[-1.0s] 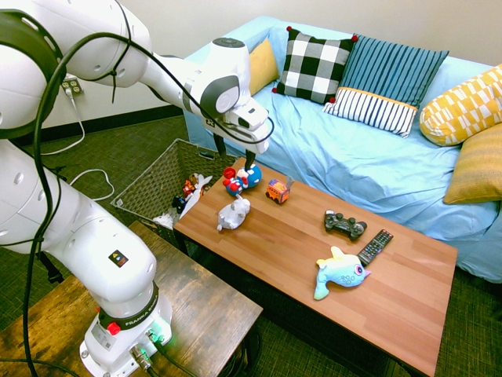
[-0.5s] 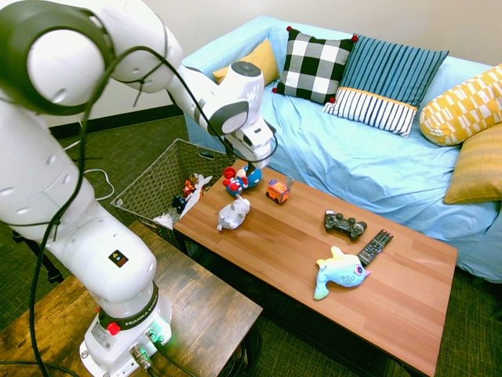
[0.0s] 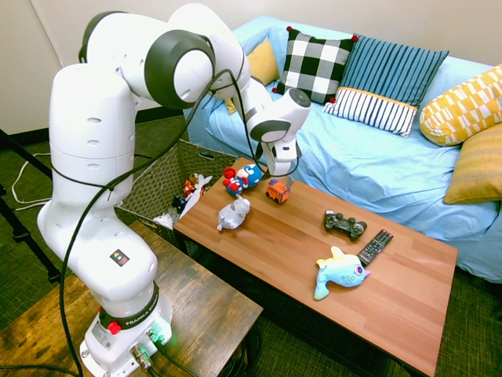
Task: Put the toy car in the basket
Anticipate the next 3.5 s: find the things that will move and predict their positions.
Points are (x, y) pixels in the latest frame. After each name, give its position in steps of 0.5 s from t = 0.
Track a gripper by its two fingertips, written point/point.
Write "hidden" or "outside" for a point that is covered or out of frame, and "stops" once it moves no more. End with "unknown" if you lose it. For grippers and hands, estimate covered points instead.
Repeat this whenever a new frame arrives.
orange toy car: (278, 192) (278, 192) (278, 191) (279, 190) (271, 173) (247, 144) (220, 137) (192, 130)
gripper: (263, 178)/(258, 159) (273, 192)/(272, 175) (277, 196)/(277, 180) (278, 197)/(277, 184) (281, 189)/(281, 180) (240, 133)/(237, 124) (213, 129)/(210, 122) (195, 133)/(191, 126)

